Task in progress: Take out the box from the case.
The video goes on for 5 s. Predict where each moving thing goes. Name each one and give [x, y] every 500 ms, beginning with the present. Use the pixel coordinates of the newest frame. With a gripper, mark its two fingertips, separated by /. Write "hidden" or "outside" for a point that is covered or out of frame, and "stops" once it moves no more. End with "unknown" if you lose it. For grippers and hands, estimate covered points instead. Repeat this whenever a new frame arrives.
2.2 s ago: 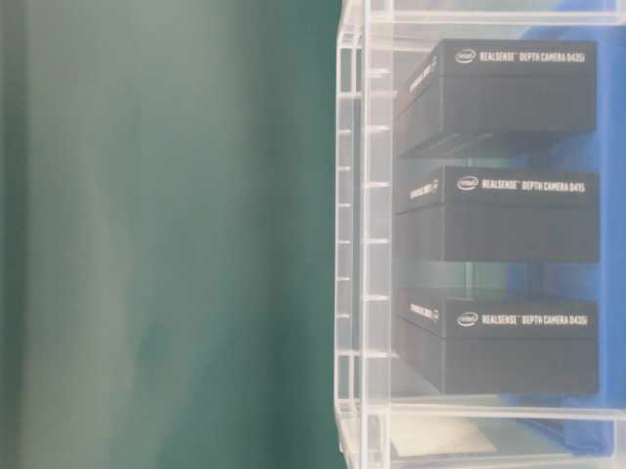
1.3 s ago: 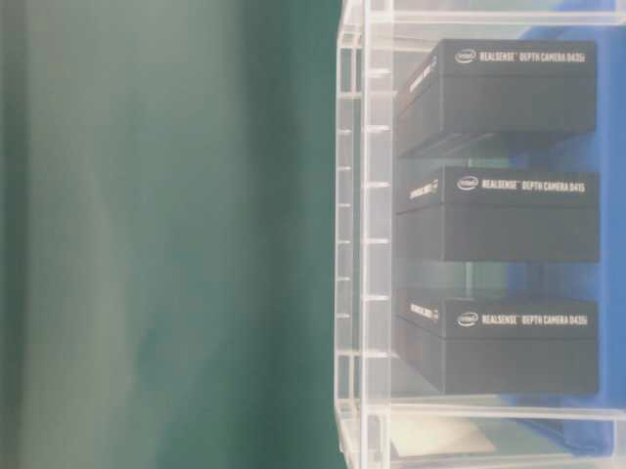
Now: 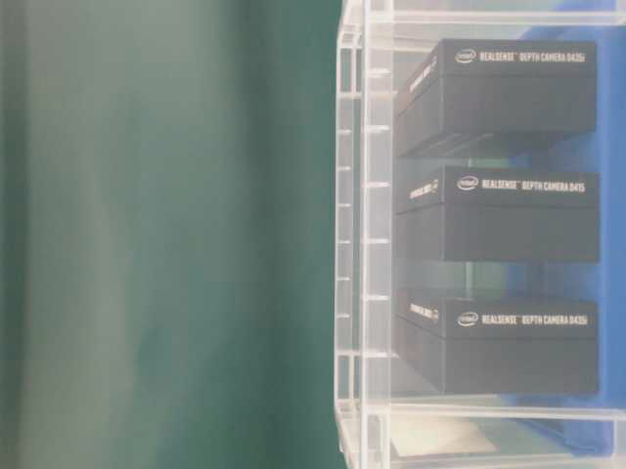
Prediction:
robot's right gripper: outside outside outside outside outside outside outside outside outside outside [269, 42]/outside

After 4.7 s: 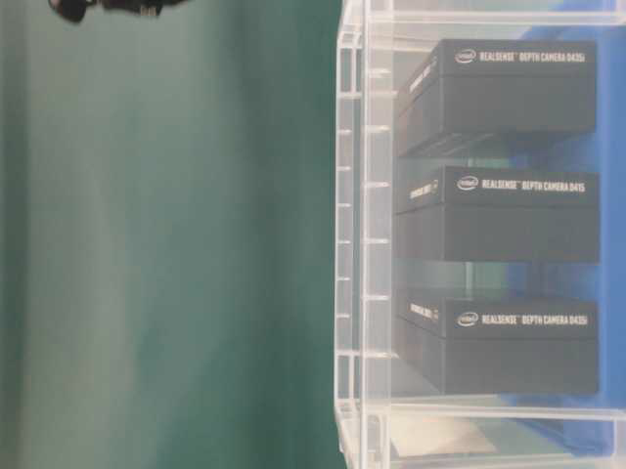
robot's right gripper: outside [266, 81]/outside [274, 193]/[284, 86] [275, 273]/[292, 166] [279, 276]/[295, 169] [279, 277]/[295, 169] [279, 276]/[295, 169] [288, 278]/[303, 169] [324, 275]/[334, 165] [375, 276]/[384, 165] [414, 279]/[421, 168]

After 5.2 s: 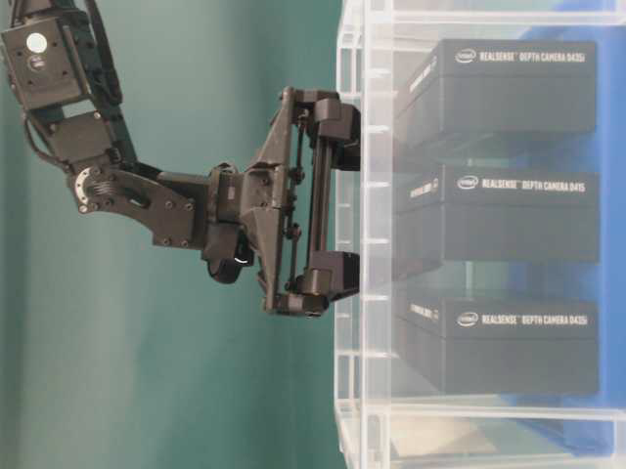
black RealSense D415 box: [499, 215] [499, 215] [500, 210] [478, 208] [441, 206] [359, 202] [272, 199] [246, 195] [236, 192] stops
robot's right gripper: [423, 273]/[430, 163] [444, 275]/[451, 166] [446, 264]/[454, 183] [443, 268]/[451, 187] [395, 260]/[398, 178] [311, 256]/[313, 174] [224, 249]/[227, 167] [191, 240]/[194, 157] stops

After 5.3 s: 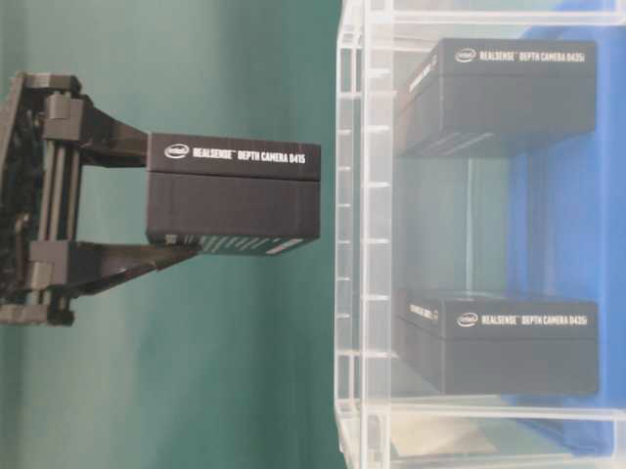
black RealSense D415 box: [234, 193] [255, 169] [277, 144] [298, 119] [486, 146] [615, 147] [624, 142] [624, 174] [624, 181] stops
robot's right gripper: [185, 249]/[188, 161] [155, 253]/[158, 137] [113, 233]/[120, 78] [201, 239]/[204, 86] [429, 258]/[431, 102] [611, 245]/[618, 86] [615, 242]/[621, 85] [620, 262]/outside [617, 278]/outside [536, 269]/[550, 64] [354, 278]/[367, 76]

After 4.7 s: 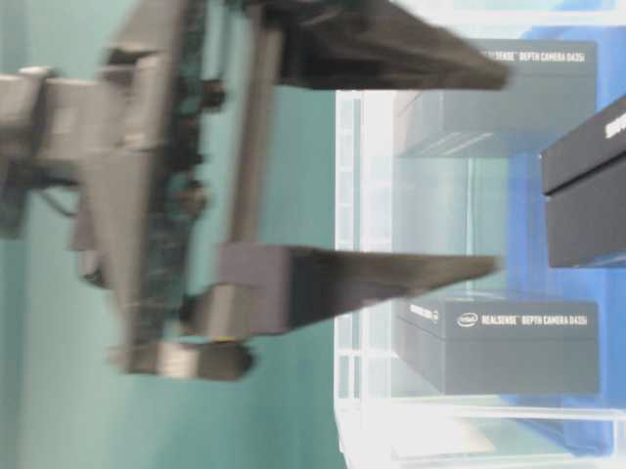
robot's left gripper: outside outside outside outside outside outside outside outside outside outside outside/[185, 454]
robot's right gripper: [459, 276]/[474, 73] [319, 282]/[334, 82] [284, 214]/[288, 12] outside outside outside outside outside outside stops

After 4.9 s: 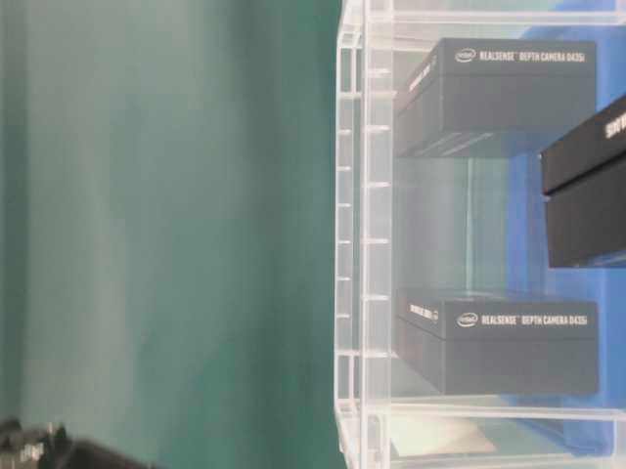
robot's left gripper: outside [201, 455]/[188, 350] [211, 374]/[197, 267] [213, 374]/[200, 266] [213, 374]/[200, 267] [228, 383]/[218, 275] [320, 385]/[314, 277] [375, 393]/[370, 286] [426, 383]/[423, 278] [441, 386]/[438, 281] [442, 371]/[441, 303]

